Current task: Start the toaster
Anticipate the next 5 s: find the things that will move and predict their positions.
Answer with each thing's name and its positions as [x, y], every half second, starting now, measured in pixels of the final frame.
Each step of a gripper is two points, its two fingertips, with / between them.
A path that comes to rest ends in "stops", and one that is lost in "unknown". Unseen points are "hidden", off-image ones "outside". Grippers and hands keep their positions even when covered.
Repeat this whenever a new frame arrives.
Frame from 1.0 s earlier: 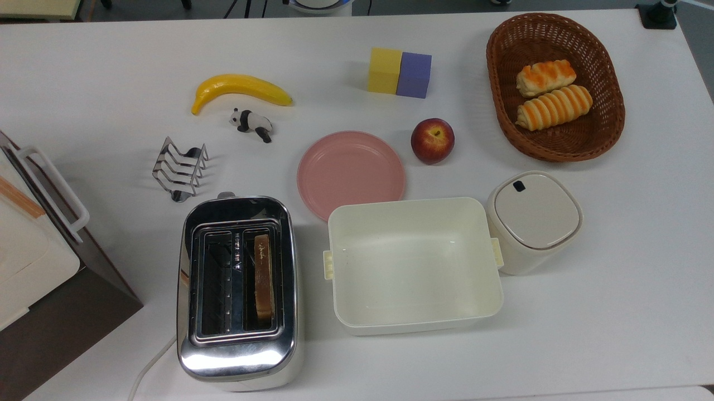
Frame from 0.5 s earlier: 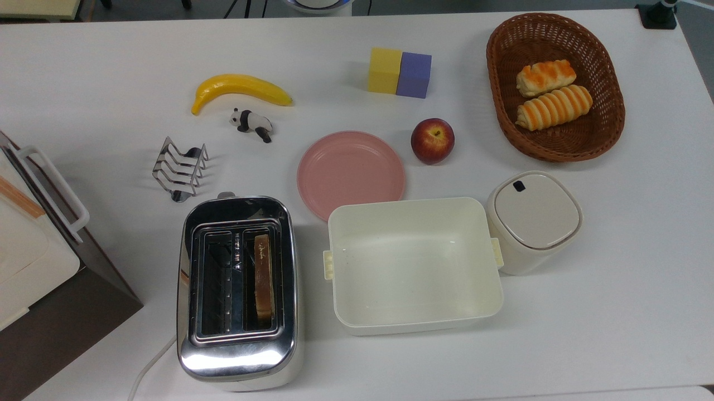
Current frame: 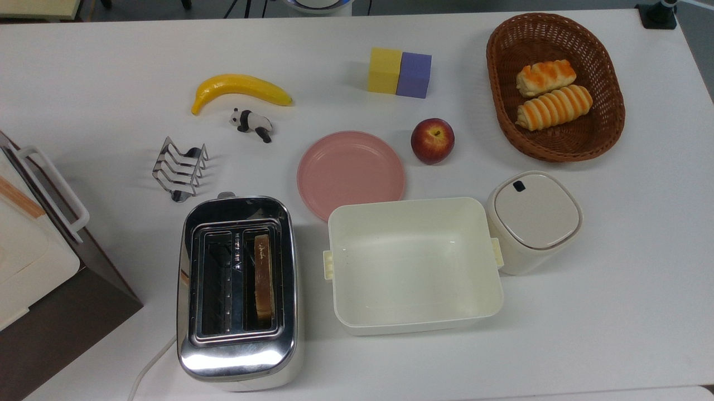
gripper: outside [240, 33]/[240, 33] [239, 80]/[239, 80] [242, 137]/[243, 137] [231, 165]/[232, 165] [218, 176]/[219, 176] [214, 187]/[215, 188] [213, 190]/[214, 190] [218, 192]/[218, 192] [223, 199]/[223, 199] [229, 201]/[229, 201]

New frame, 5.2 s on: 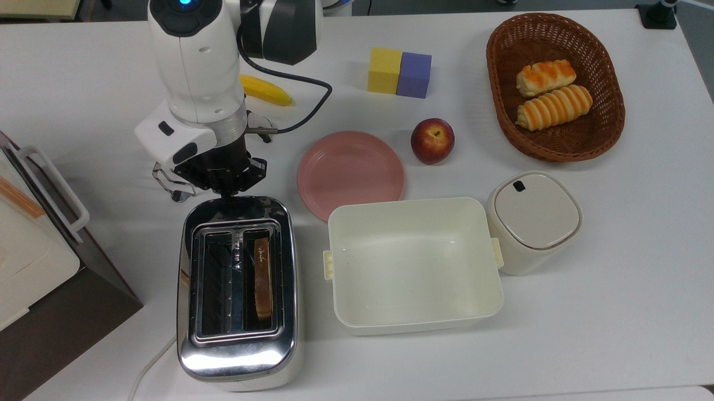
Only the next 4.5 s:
gripper: [229, 203]/[230, 203] [232, 209]/[232, 209] [233, 212]/[234, 212] [233, 212]/[233, 212] [224, 208]/[224, 208] [212, 163]/[212, 163] [215, 92]/[215, 92] [219, 29]/[220, 29] [198, 20]/[222, 22] [178, 10]/[245, 16]

